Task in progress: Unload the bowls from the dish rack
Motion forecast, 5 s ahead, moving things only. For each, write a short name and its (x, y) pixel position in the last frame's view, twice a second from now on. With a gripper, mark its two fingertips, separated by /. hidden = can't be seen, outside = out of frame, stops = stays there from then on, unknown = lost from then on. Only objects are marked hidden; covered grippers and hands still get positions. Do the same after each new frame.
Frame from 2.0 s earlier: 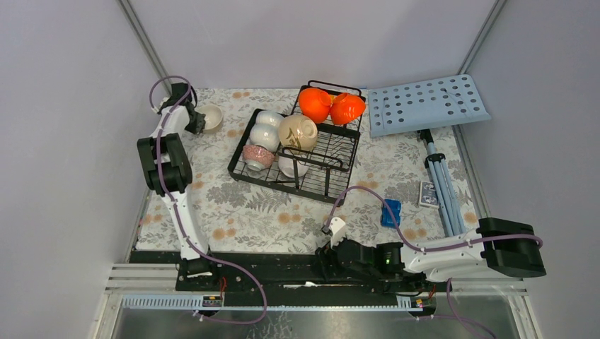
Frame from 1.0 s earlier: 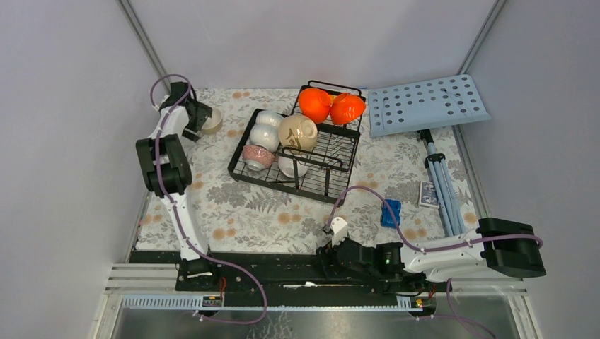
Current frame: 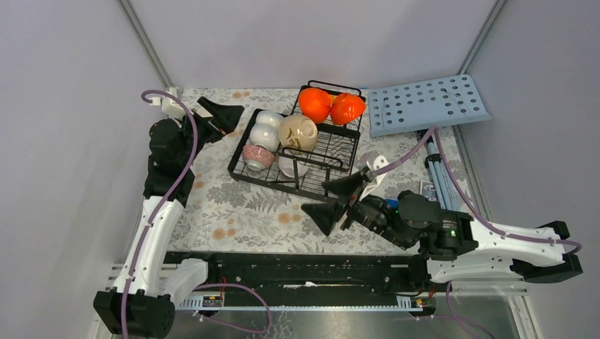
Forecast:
large beige bowl: (298, 133) (298, 133) (298, 133) (298, 133) (298, 133) (299, 132) (299, 132) (300, 132) (302, 134) (303, 131) (307, 122)
robot's left gripper: (224, 116)/(241, 106) (251, 107)/(261, 101) (266, 121)/(270, 115) (275, 128)/(279, 122) (281, 130)/(283, 125) (284, 129)/(285, 125) (290, 130)/(290, 127) (296, 131)/(296, 130) (302, 133)/(302, 133) (304, 131)/(304, 131) (306, 119)/(305, 119)
robot's right gripper: (300, 205)/(319, 184) (303, 128)/(322, 126) (308, 123)/(320, 125) (305, 126)/(316, 128) (307, 126)/(317, 129) (307, 127)/(316, 129) (308, 127)/(317, 129) (310, 126)/(318, 128) (311, 125)/(319, 128) (316, 128)/(328, 131) (330, 132)/(344, 133)

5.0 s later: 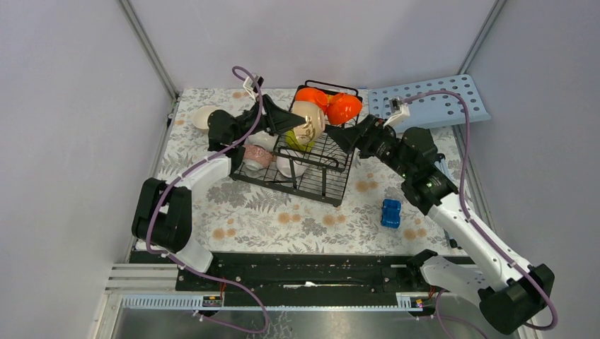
large beige bowl: (307, 122) (300, 132) (288, 152) (306, 198) (307, 234) (309, 250) (316, 253) (314, 252) (313, 250) (314, 249) (321, 248)
robot's left gripper: (306, 118)/(306, 118) (299, 123)/(299, 123) (287, 162)/(288, 162) (309, 217)/(309, 218) (309, 260)/(309, 260) (303, 273)/(303, 273) (308, 272)/(308, 272) (306, 271)/(306, 271) (304, 270)/(304, 271) (306, 270)/(306, 270) (311, 258)/(308, 276)
robot's right gripper: (330, 132)/(344, 133) (352, 150)/(365, 146) (360, 180)/(374, 174) (368, 197)/(385, 191) (364, 209)/(381, 202) (357, 213)/(372, 208) (337, 231)/(353, 222) (325, 244)/(338, 235) (323, 242)/(331, 237) (326, 240)/(326, 240) (332, 240)/(332, 240)

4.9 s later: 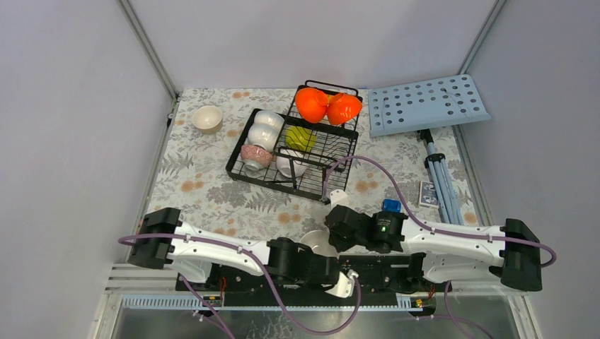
large beige bowl: (320, 248) (328, 249) (332, 252) (329, 247) (330, 247) (328, 247) (327, 246) (325, 245) (318, 240) (290, 211) (243, 167)
robot's left gripper: (311, 261)/(308, 274) (315, 239)/(316, 273) (303, 223)/(326, 242) (292, 235)/(317, 229) (298, 235)/(316, 232) (306, 237)/(315, 237) (307, 238)/(314, 238) (308, 241)/(310, 241) (304, 241)/(304, 241) (272, 208)/(272, 208) (222, 172)/(222, 172)
robot's right gripper: (332, 240)/(332, 240) (340, 240)/(340, 240) (345, 244)/(345, 244) (344, 241)/(344, 241) (344, 241)/(344, 241) (341, 239)/(342, 239) (341, 239)/(341, 239) (340, 239)/(340, 239) (325, 240)/(345, 235) (334, 237)/(352, 229) (326, 249)/(343, 239)

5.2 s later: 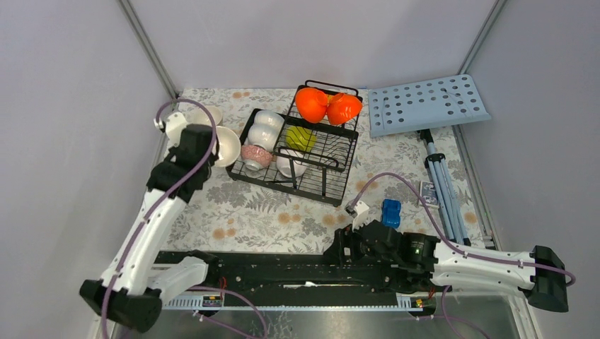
large beige bowl: (221, 146) (207, 123) (201, 109) (202, 109) (204, 111) stops
robot's left gripper: (202, 154)/(202, 154) (196, 136)/(196, 136) (192, 121)/(192, 121) (191, 122)/(191, 121) (194, 124)/(194, 124) (194, 121)/(195, 121) (194, 123)/(196, 120) (191, 122)/(197, 113) (188, 119)/(194, 111) (192, 122)/(194, 119) (194, 123)/(195, 123)

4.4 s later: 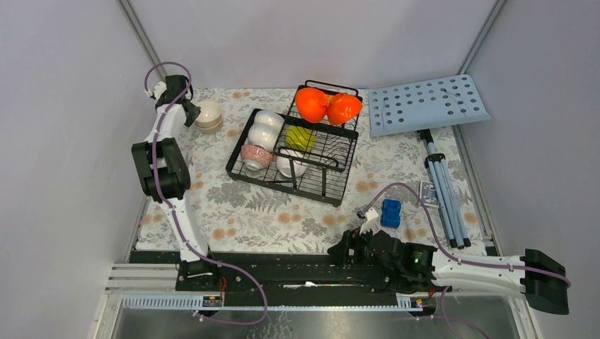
robot's left gripper: (191, 121)/(194, 117) (194, 123)/(194, 123) (195, 122)/(195, 122) (193, 125)/(198, 118) (192, 114)/(206, 93) (218, 129)/(240, 118) (224, 132)/(245, 124) (233, 131)/(251, 125) (234, 144)/(252, 138) (236, 147)/(253, 140) (237, 149)/(254, 141)
robot's right gripper: (328, 251)/(342, 243) (328, 251)/(342, 243) (328, 251)/(343, 243) (328, 251)/(343, 243) (328, 251)/(342, 243) (323, 238)/(337, 226) (326, 177)/(350, 163) (369, 106)/(388, 114) (372, 105)/(374, 118) (366, 103)/(365, 115) (362, 103)/(361, 114)

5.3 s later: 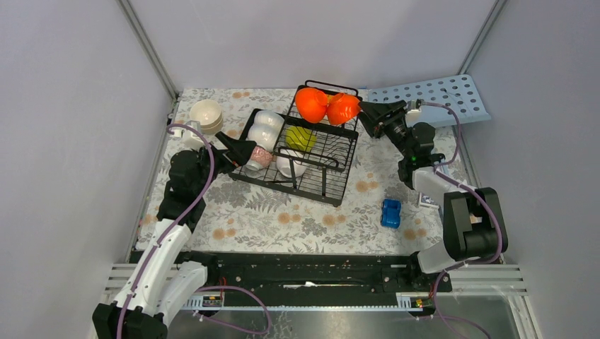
orange bowl: (344, 109) (344, 109) (343, 109) (342, 108) (341, 100) (340, 90) (333, 114) (328, 169) (325, 207) (323, 225) (322, 238)
robot's left gripper: (236, 149)/(254, 141) (237, 149)/(254, 141) (237, 149)/(255, 141) (237, 149)/(255, 141) (237, 149)/(254, 141) (236, 150)/(254, 141) (225, 153)/(244, 144) (209, 152)/(229, 141) (209, 168)/(231, 156) (228, 189)/(249, 185) (230, 195)/(252, 191)
robot's right gripper: (360, 102)/(358, 111) (357, 101)/(355, 107) (355, 101)/(353, 104) (352, 99)/(351, 100) (352, 91)/(351, 92) (349, 79)/(348, 80) (325, 78)/(325, 79) (321, 174)/(321, 173) (318, 231)/(319, 229) (323, 249)/(324, 247) (314, 257)/(314, 256)

